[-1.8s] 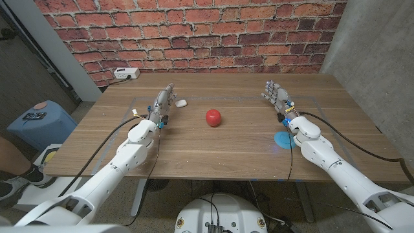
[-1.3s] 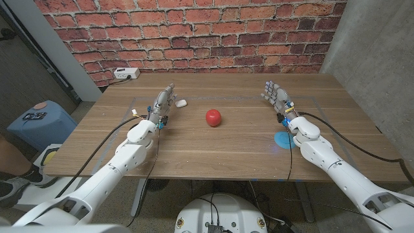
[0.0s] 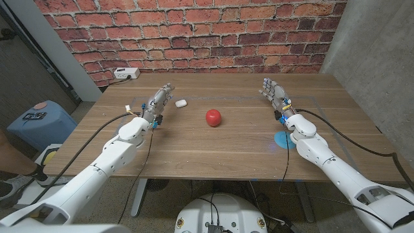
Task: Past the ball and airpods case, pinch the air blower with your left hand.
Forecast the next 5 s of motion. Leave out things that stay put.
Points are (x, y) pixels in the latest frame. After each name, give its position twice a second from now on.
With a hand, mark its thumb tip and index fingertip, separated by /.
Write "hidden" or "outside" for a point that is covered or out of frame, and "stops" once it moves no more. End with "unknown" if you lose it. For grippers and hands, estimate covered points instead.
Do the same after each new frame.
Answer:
left robot hand: (169, 88)/(169, 83) (167, 88)/(167, 83) (164, 87)/(162, 82) (161, 88)/(157, 83) (155, 88)/(150, 84) (150, 89)/(143, 85) (144, 91)/(135, 85) (138, 94)/(127, 89) (132, 98)/(119, 92) (132, 102)/(117, 97) (133, 107)/(116, 102)

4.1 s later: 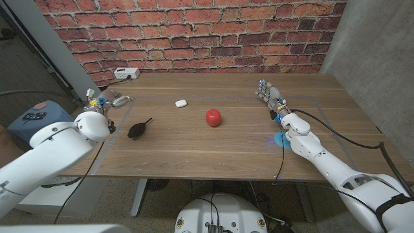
left robot hand: (131, 98)/(118, 93) (132, 103)/(117, 98) (133, 108)/(116, 103) (135, 112)/(117, 108) (139, 116)/(121, 112) (142, 119)/(126, 115) (145, 123)/(129, 119) (147, 125)/(132, 120) (149, 128)/(134, 123) stops

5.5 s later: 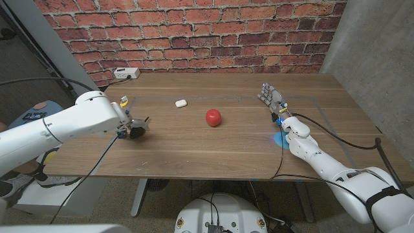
black rubber air blower: (138, 130) (138, 130) (140, 131) (140, 131) (142, 131) (141, 131) (142, 133) (143, 134) (143, 134) (145, 132) (149, 128)
left robot hand: (149, 130)/(135, 126) (149, 130)/(136, 126) (147, 131)/(136, 127) (148, 129)/(136, 127) (149, 129)/(138, 126) (150, 130)/(137, 127) (150, 132)/(138, 128) (151, 134)/(138, 130) (150, 134)/(138, 130) (152, 131)/(140, 128) (155, 127)/(144, 124)
right robot hand: (263, 85)/(267, 83) (263, 85)/(267, 83) (265, 86)/(267, 83) (265, 87)/(268, 84) (266, 87)/(270, 85) (267, 87)/(270, 85) (268, 89)/(272, 86) stops

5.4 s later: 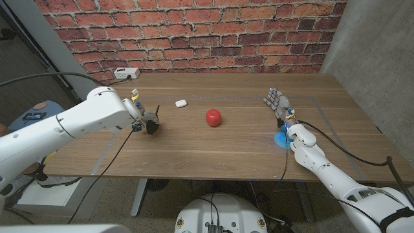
black rubber air blower: (153, 124) (160, 118) (166, 113) (170, 108) (177, 102) (183, 97) (186, 95) (187, 93) (188, 92) stops
left robot hand: (158, 122)/(148, 120) (166, 117)/(155, 114) (171, 112)/(161, 109) (175, 107)/(166, 103) (181, 101)/(172, 97) (187, 96)/(179, 92) (189, 94)/(182, 90) (190, 92)/(183, 88) (191, 90)/(184, 88) (191, 89)/(186, 87) (191, 88)/(188, 87)

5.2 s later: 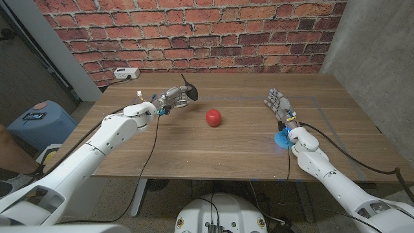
right robot hand: (271, 91)/(275, 89) (269, 90)/(273, 88) (268, 89)/(272, 87) (267, 85)/(271, 84) (267, 85)/(271, 83) (268, 84)/(272, 83) (267, 84)/(271, 83) (266, 85)/(270, 83) (263, 85)/(267, 83) stops

